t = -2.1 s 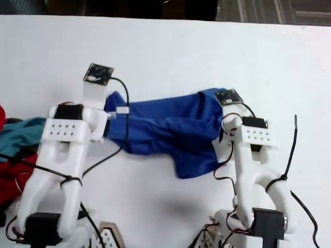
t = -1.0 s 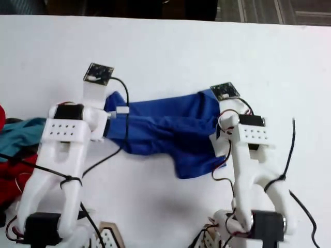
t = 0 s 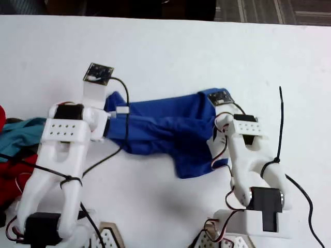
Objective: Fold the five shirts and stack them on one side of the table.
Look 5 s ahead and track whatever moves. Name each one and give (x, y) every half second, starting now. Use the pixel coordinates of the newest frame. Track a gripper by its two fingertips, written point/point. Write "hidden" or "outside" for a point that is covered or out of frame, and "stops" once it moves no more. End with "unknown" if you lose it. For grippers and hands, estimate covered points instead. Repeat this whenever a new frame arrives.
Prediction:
blue T-shirt: (170, 130) (178, 130) (181, 135) (180, 135) (180, 136) (180, 136) (179, 137) (179, 137) (177, 139) stops
left gripper: (107, 130)/(104, 129) (108, 132)/(104, 131) (114, 156)/(110, 154) (110, 163)/(106, 161) (115, 163)/(111, 162) (121, 163)/(116, 162) (123, 167)/(118, 165) (123, 164)/(118, 163) (123, 174)/(118, 173) (123, 178)/(118, 176) (117, 165)/(113, 163)
right gripper: (217, 137)/(220, 136) (233, 130)/(237, 129) (245, 130)/(248, 130) stops

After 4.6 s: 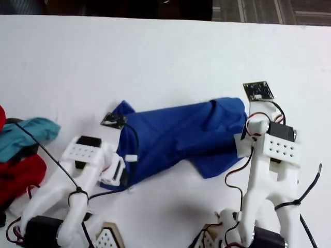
blue T-shirt: (176, 141) (176, 140) (181, 131) (186, 119) (184, 107) (190, 108) (182, 155) (175, 144) (167, 128) (164, 129) (161, 135)
left gripper: (123, 179)/(118, 177) (115, 161)/(112, 160) (108, 131)/(105, 130) (101, 98)/(97, 97) (80, 74)/(74, 74) (59, 79)/(50, 79) (57, 124)/(46, 123) (86, 106)/(80, 105) (90, 72)/(87, 72) (96, 84)/(93, 83) (94, 93)/(91, 92)
right gripper: (245, 130)/(248, 130) (244, 130)/(247, 130) (250, 108)/(254, 108) (257, 81)/(262, 80) (271, 61)/(280, 61) (296, 73)/(308, 75) (299, 142)/(306, 143) (257, 79)/(265, 78) (232, 55)/(237, 54) (226, 66)/(230, 66) (222, 82)/(225, 81)

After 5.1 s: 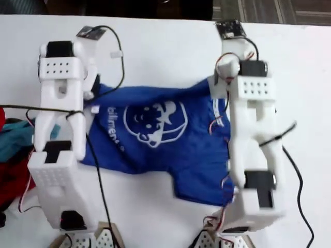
blue T-shirt: (160, 136) (161, 145) (161, 146) stops
left gripper: (93, 95)/(90, 94) (84, 144)/(81, 142) (90, 153)/(82, 148) (96, 162)/(83, 154) (82, 123)/(70, 116) (99, 115)/(89, 112) (85, 119)/(77, 119) (90, 107)/(83, 106) (102, 114)/(94, 113) (89, 114)/(81, 114) (81, 112)/(74, 111)
right gripper: (221, 86)/(224, 85) (222, 133)/(226, 132) (221, 152)/(227, 149) (219, 171)/(228, 165) (218, 138)/(230, 132) (198, 126)/(209, 120) (212, 121)/(222, 116) (216, 115)/(226, 111) (217, 115)/(227, 111) (222, 114)/(231, 111) (217, 115)/(227, 111)

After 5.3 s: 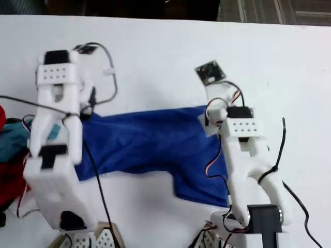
left gripper: (87, 116)/(80, 115) (97, 160)/(90, 157) (82, 156)/(75, 153) (74, 149)/(68, 146) (93, 142)/(86, 138) (79, 132)/(73, 129) (83, 119)/(77, 116) (86, 112)/(79, 110) (82, 113)/(75, 113) (72, 106)/(65, 106) (78, 109)/(70, 107)
right gripper: (208, 116)/(218, 112) (201, 134)/(210, 129) (212, 126)/(219, 122) (216, 129)/(224, 125) (208, 178)/(216, 173) (221, 185)/(228, 181) (216, 140)/(223, 136) (207, 115)/(215, 111) (212, 114)/(218, 111) (216, 105)/(223, 101) (212, 107)/(219, 103)

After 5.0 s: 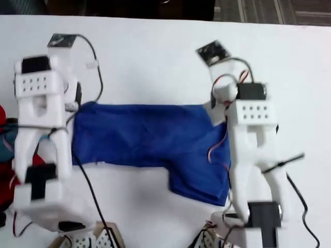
blue T-shirt: (158, 144) (158, 144) (158, 144) (158, 144) (158, 145) (157, 143) (156, 138) (154, 132) stops
left gripper: (78, 109)/(70, 107) (89, 151)/(82, 149) (93, 156)/(85, 154) stops
right gripper: (212, 107)/(219, 103) (188, 180)/(193, 174) (188, 194)/(195, 178) (188, 191)/(193, 180) (188, 189)/(191, 182) (189, 176)/(191, 172) (192, 150)/(195, 146) (196, 123)/(198, 119) (217, 102)/(220, 99) (208, 121)/(211, 118) (208, 144)/(213, 139)

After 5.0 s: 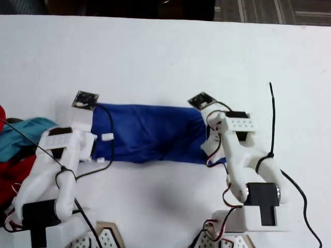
blue T-shirt: (154, 134) (154, 134) (154, 134) (153, 135) (153, 135) (153, 135) (151, 135) (147, 136) (143, 136) (154, 135) (170, 134)
left gripper: (93, 156)/(85, 154) (92, 155)/(84, 154) (87, 152)/(79, 150) (86, 148)/(78, 147) (85, 135)/(70, 136) (87, 132)/(67, 134) (85, 132)/(67, 134) (79, 128)/(68, 129) (73, 124)/(68, 124) (111, 125)/(107, 124) (160, 128)/(157, 125)
right gripper: (208, 144)/(213, 139) (194, 138)/(201, 132) (152, 139)/(160, 133) (154, 139)/(160, 132) (196, 131)/(204, 124) (235, 130)/(244, 123) (246, 141)/(255, 136) (252, 155)/(261, 152) (258, 170)/(266, 169) (260, 173)/(268, 173) (261, 173)/(268, 174)

